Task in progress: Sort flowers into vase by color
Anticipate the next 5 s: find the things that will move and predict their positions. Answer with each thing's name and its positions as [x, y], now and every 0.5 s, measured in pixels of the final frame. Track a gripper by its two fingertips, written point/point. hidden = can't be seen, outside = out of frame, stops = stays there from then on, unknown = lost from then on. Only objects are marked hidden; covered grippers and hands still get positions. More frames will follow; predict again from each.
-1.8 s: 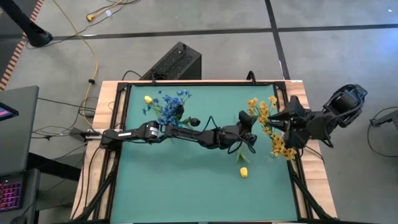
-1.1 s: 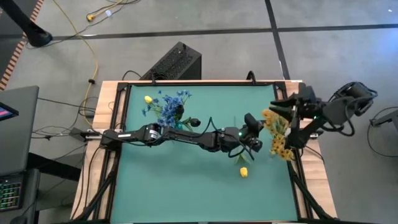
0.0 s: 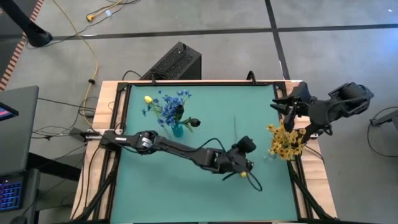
yellow tulip: [240, 154] [240, 154] [240, 154] [240, 154] [240, 154] [240, 154] [240, 154] [240, 154] [241, 152] [227, 142] [224, 108]
robot's left gripper: [252, 139]/[252, 139] [235, 158]/[235, 158] [233, 145]/[233, 145] [194, 140]/[194, 140] [170, 162]/[170, 162] [169, 161]/[170, 164] [170, 163]/[170, 171] [170, 165]/[170, 173] stops
robot's right gripper: [269, 106]/[271, 102] [264, 111]/[267, 106] [263, 112]/[266, 107] [244, 113]/[246, 108] [235, 108]/[238, 106] [230, 126]/[235, 122] [232, 137]/[240, 132] [233, 142]/[241, 137] [234, 144]/[237, 143] [220, 135]/[220, 135] [211, 99]/[212, 99]

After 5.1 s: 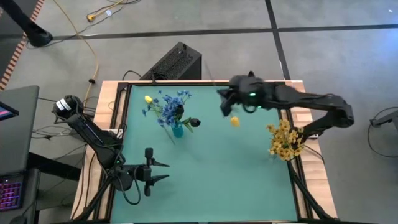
yellow tulip: [224, 101] [256, 93] [265, 84] [264, 88] [250, 109] [237, 131] [230, 143] [230, 147] [229, 146] [224, 150] [227, 152]
robot's left gripper: [170, 167]/[170, 175] [171, 165]/[171, 173] [178, 147]/[179, 155] [185, 132]/[188, 139] [200, 155]/[199, 163] [201, 175]/[199, 185] [222, 170]/[223, 179] [226, 163]/[227, 175] [228, 164]/[228, 174] [228, 169]/[227, 169] [228, 166]/[228, 166]
robot's right gripper: [216, 93]/[216, 93] [248, 90]/[248, 90] [253, 95]/[253, 95] [253, 96]/[253, 96] [239, 128]/[239, 128] [231, 149]/[231, 149] [226, 159]/[225, 159] [226, 163]/[226, 163] [225, 161]/[225, 161] [223, 161]/[222, 162] [226, 160]/[220, 162]

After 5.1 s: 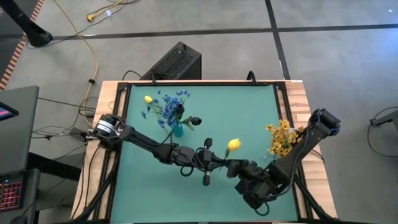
yellow tulip: [228, 152] [231, 149] [221, 170] [224, 188] [225, 194] [226, 192] [232, 189] [248, 188] [267, 187] [273, 175] [271, 166]
robot's left gripper: [228, 164]/[228, 164] [228, 156]/[228, 156] [227, 173]/[227, 173] [223, 183]/[223, 183] [222, 184]/[222, 184] [224, 177]/[224, 177] [224, 179]/[223, 181] [221, 161]/[220, 171] [223, 149]/[223, 159] [227, 138]/[228, 148] [231, 140]/[231, 150]
robot's right gripper: [228, 160]/[221, 160] [243, 187]/[240, 174] [255, 197]/[254, 183] [232, 199]/[231, 185] [220, 190]/[219, 176] [217, 184]/[217, 175] [217, 179]/[217, 178] [232, 187]/[232, 186] [267, 207]/[266, 206] [269, 176]/[269, 175] [271, 164]/[271, 163]

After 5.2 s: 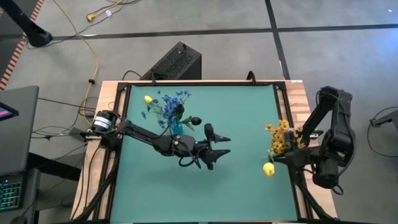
yellow tulip: [270, 165] [267, 163] [266, 153] stops
robot's right gripper: [271, 160]/[271, 159] [269, 156]/[269, 156] [270, 151]/[270, 150] [270, 152]/[270, 151] [270, 152]/[271, 151] [270, 151]/[270, 150] [271, 151]/[271, 150] [272, 152]/[272, 151] [275, 156]/[276, 152] [279, 162]/[280, 156] [277, 156]/[277, 150]

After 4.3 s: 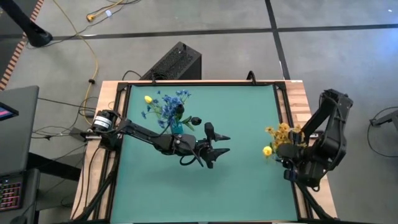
yellow tulip: [158, 116] [158, 116] [158, 116] [158, 116] [158, 116] [158, 116] [158, 116] [158, 116] [162, 108] [172, 90] [182, 72]
robot's left gripper: [230, 139]/[230, 149] [230, 139]/[230, 149] [221, 150]/[219, 160] [187, 111]/[192, 123] [146, 62]/[155, 66] [148, 69]/[156, 71] [145, 96]/[153, 98] [153, 106]/[161, 108] [156, 118]/[164, 119] [162, 119]/[162, 119] [176, 96]/[176, 96]
robot's right gripper: [277, 159]/[278, 153] [282, 163]/[282, 157] [273, 142]/[272, 136] [269, 117]/[270, 112] stops

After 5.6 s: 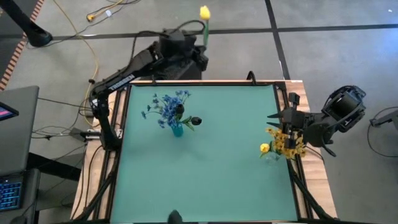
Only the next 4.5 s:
yellow tulip: [267, 150] [267, 150] [267, 150] [267, 150] [268, 149] [268, 148] [269, 146] [269, 144] [269, 144] [270, 141]
yellow tulip: [205, 37] [225, 55] [232, 174] [237, 185] [264, 176] [273, 168] [272, 166] [272, 164] [271, 164] [272, 160]
robot's left gripper: [204, 48]/[204, 48] [226, 72]/[226, 72] [234, 176]/[234, 176] [241, 189]/[241, 189] [276, 177]/[276, 177] [279, 157]/[279, 157] [279, 159]/[279, 160] [278, 163]/[278, 163] [278, 163]/[278, 163] [277, 159]/[277, 159]
robot's right gripper: [267, 122]/[268, 117] [267, 124]/[267, 118] [270, 115]/[271, 111] [275, 106]/[276, 105] stops

